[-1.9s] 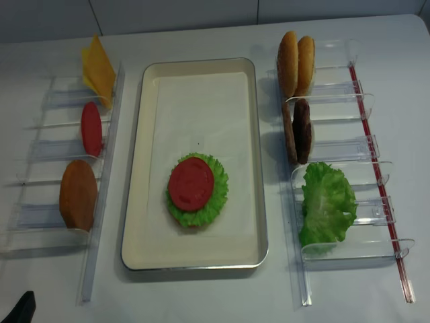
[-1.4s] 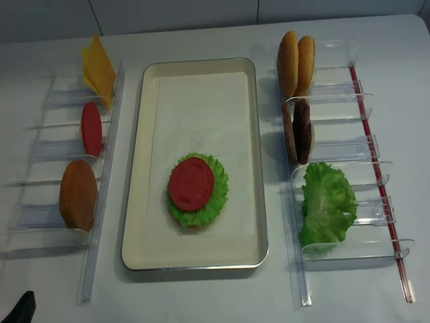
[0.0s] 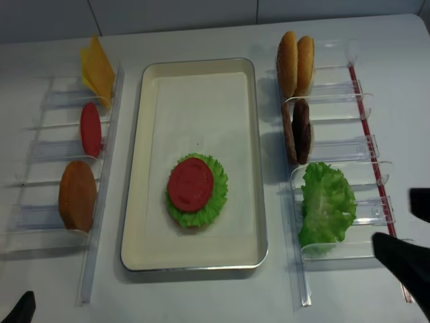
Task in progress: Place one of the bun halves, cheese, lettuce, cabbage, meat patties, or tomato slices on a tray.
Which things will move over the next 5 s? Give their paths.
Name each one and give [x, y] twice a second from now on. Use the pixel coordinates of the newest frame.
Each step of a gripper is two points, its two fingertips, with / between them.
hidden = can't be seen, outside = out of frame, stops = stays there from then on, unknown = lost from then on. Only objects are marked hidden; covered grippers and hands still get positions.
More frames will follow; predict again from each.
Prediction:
brown meat patty: [289, 134] [289, 134] [289, 134] [289, 134] [289, 134] [289, 134] [289, 134] [290, 134] [291, 133] [287, 126] [278, 111]
right gripper: [375, 241]/[411, 199] [332, 204]/[360, 166] [288, 173]/[313, 134] [277, 126]/[305, 128] [267, 136]/[298, 130] [269, 138]/[298, 133] [271, 139]/[297, 136] [279, 136]/[295, 134] [286, 133]/[295, 132] [283, 124]/[292, 123] [276, 110]/[285, 107]

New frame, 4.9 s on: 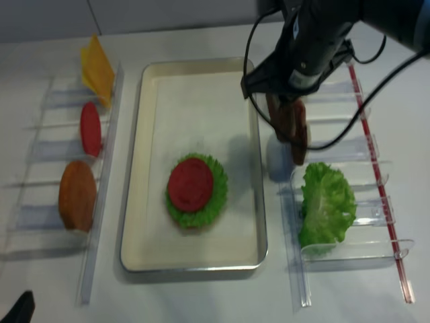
brown meat patty: [278, 111] [277, 112] [261, 122] [237, 120] [209, 126] [183, 147] [184, 168] [184, 180] [187, 180] [189, 185] [189, 185]
right gripper: [277, 109]/[286, 106] [275, 113]/[285, 111] [257, 121]/[267, 120] [238, 113]/[245, 116] [214, 113]/[219, 119] [189, 133]/[193, 140] [190, 152]/[194, 160] [189, 165]/[193, 172] [191, 164]/[195, 172] [192, 169]/[197, 176] [191, 167]/[200, 179]

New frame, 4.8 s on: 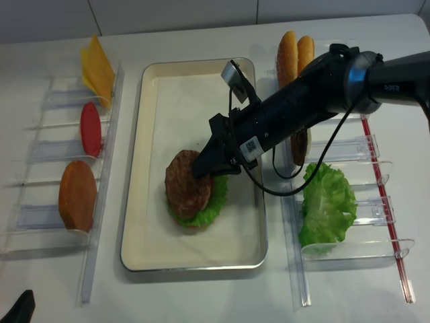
right gripper: [193, 169]/[197, 176] [190, 165]/[203, 181] [195, 161]/[209, 177] [202, 161]/[216, 170] [216, 131]/[228, 136] [249, 86]/[265, 89] [312, 62]/[340, 69] [359, 108]/[392, 117] outside outside outside

